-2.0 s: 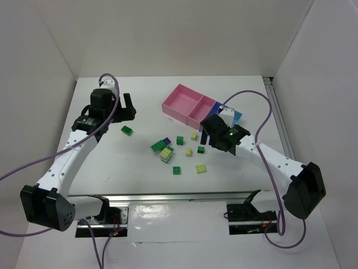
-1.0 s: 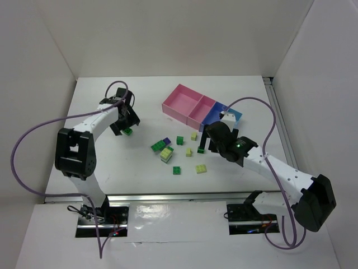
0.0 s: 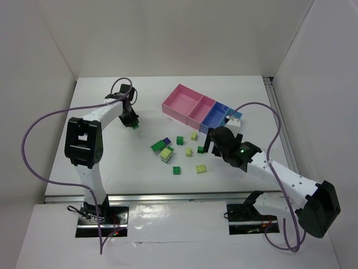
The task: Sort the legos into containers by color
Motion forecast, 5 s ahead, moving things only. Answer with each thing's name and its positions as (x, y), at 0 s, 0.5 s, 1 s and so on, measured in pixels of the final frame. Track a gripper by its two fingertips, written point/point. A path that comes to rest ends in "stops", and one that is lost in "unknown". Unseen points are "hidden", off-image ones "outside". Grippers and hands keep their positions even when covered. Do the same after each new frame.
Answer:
green rectangular brick: (134, 126) (173, 88) (183, 101) (185, 98) (186, 98) (186, 98) hidden (186, 98) stops
small green square brick: (201, 150) (201, 150) (201, 150) (201, 150) hidden hidden hidden (191, 103) stops
robot's left gripper: (132, 125)/(134, 124) (170, 86)/(174, 85) (168, 100)/(181, 96) (141, 107)/(156, 102) (142, 112)/(156, 109) (135, 120)/(150, 116) (130, 126)/(146, 122) (126, 126)/(143, 122) stops
robot's right gripper: (207, 145)/(226, 149) (215, 144)/(233, 151) (207, 152)/(224, 156) (196, 155)/(212, 157) (195, 150)/(203, 152) (190, 128)/(197, 129) (182, 98)/(198, 100) (188, 129)/(205, 130) (190, 142)/(201, 143) (191, 134)/(196, 135) (204, 112)/(208, 113)

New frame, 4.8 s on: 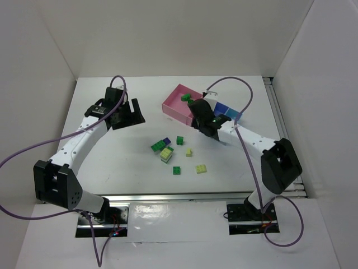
robot's right gripper: (196, 121)/(201, 122) (199, 105)/(208, 107) (194, 121)/(208, 123) (183, 153)/(198, 153) (190, 153)/(192, 153) (186, 128)/(198, 129) (182, 149)/(198, 144) (181, 152)/(189, 148) (187, 137)/(192, 136) (197, 104)/(202, 105) (199, 113)/(210, 113)

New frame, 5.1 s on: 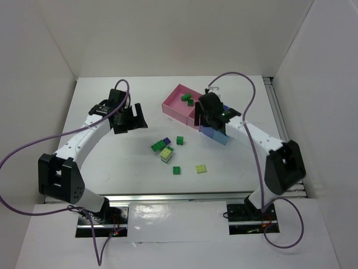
flat lime brick: (201, 169) hidden hidden hidden (192, 154) (199, 123) (201, 115) hidden (200, 117) stops
robot's left gripper: (128, 131)/(144, 126) (128, 131)/(145, 127) (129, 133)/(146, 129) (130, 130)/(146, 127) (130, 130)/(147, 126) (132, 130)/(148, 126) (132, 129)/(148, 125) (142, 134)/(159, 135) (159, 147)/(173, 154) (157, 150)/(169, 155) (162, 151)/(165, 153)
robot's right gripper: (198, 121)/(212, 121) (192, 175)/(209, 171) (187, 180)/(205, 178) (184, 166)/(201, 164) (189, 160)/(195, 159) (197, 115)/(204, 115) (196, 107)/(209, 108) (190, 134)/(202, 133) (214, 126)/(230, 129) (218, 127)/(234, 131) (219, 127)/(234, 131)

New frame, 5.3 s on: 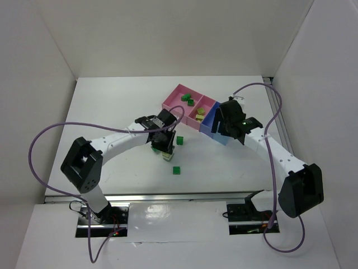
large lime brick: (167, 153) (174, 138) (178, 130) (177, 129) (173, 125) (168, 126) (168, 127) (168, 128) (168, 128) (169, 127) (168, 123)
long flat green plate: (169, 153) (177, 138) (182, 131) (180, 130) (177, 126) (172, 126) (171, 127) (171, 128) (171, 129) (172, 129) (179, 128)
white brick: (168, 156) (178, 142) (183, 136) (183, 136) (188, 139) (191, 149) (192, 154) stops
short green brick: (168, 157) (180, 145) (187, 139) (187, 139) (192, 140) (193, 151) (194, 155) stops
robot's left gripper: (164, 150)/(167, 151) (173, 130)/(175, 131) (177, 131)/(178, 131) (176, 131)/(176, 131) (171, 125)/(172, 125) (165, 126)/(167, 125) (167, 128)/(168, 128) (168, 129)/(168, 129) (167, 129)/(168, 129) (168, 127)/(169, 127) (167, 122)/(167, 123)
robot's right gripper: (216, 128)/(232, 131) (194, 132)/(205, 130) (182, 138)/(189, 134) (180, 135)/(182, 134) (188, 133)/(192, 132) (185, 148)/(194, 147) (182, 126)/(192, 124) (172, 128)/(178, 125) (172, 126)/(173, 125) (176, 127)/(178, 126) (184, 125)/(187, 124)

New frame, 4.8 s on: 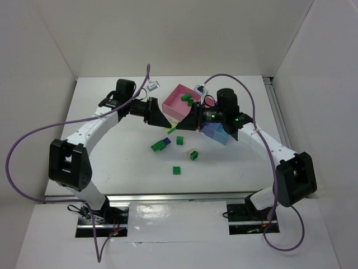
large lime brick: (171, 126) (166, 121) (157, 121) (162, 119) (193, 115) (197, 115) stops
long flat green plate: (173, 129) (185, 127) (188, 99) (177, 104) stops
white brick: (192, 154) (192, 154) (192, 154) (192, 154) (192, 154) (192, 154) (192, 154) hidden hidden hidden (181, 143)
short green brick: (194, 155) (194, 155) (194, 155) (194, 155) (194, 155) (194, 155) (194, 155) hidden hidden hidden (184, 147)
robot's left gripper: (169, 125)/(170, 125) (166, 122)/(166, 122) (155, 120)/(157, 120) (158, 119)/(161, 119) (191, 114)/(194, 114) (193, 111)/(205, 111) (182, 105)/(195, 105) (155, 115)/(169, 114) (156, 115)/(169, 114) (159, 114)/(171, 115) (170, 126)/(175, 129)
robot's right gripper: (178, 126)/(180, 125) (187, 125)/(191, 124) (188, 97)/(194, 97) (185, 99)/(199, 101) (232, 103)/(248, 110) (231, 121)/(247, 128) (203, 136)/(218, 139) (190, 155)/(204, 150) (190, 157)/(198, 153) (189, 154)/(194, 151) (184, 149)/(188, 146)

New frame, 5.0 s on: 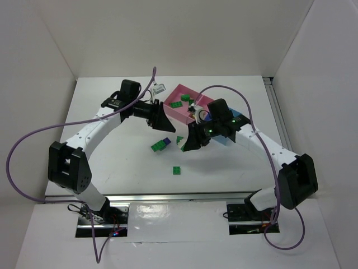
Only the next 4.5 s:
white brick: (181, 143) (180, 144) (181, 142) (180, 139) (173, 130) (159, 116) (152, 113) (177, 116) (213, 111) (212, 114)
short green brick: (184, 147) (183, 148) (183, 146) (184, 145) (184, 143) (187, 115) (185, 107) (189, 110) stops
robot's left gripper: (171, 126)/(175, 130) (176, 137)/(177, 140) (180, 142)/(179, 143) (181, 141)/(181, 142) (173, 131)/(173, 131) (156, 115)/(157, 115) (147, 114)/(150, 113) (173, 117)/(175, 117) (207, 111)/(210, 112) (208, 114)/(210, 115)
robot's right gripper: (184, 149)/(187, 147) (183, 149)/(185, 147) (183, 148)/(185, 146) (183, 147)/(185, 145) (184, 144)/(187, 142) (186, 117)/(192, 116) (175, 93)/(189, 93) (204, 100)/(220, 101) (240, 118)/(258, 126) (238, 128)/(255, 137)

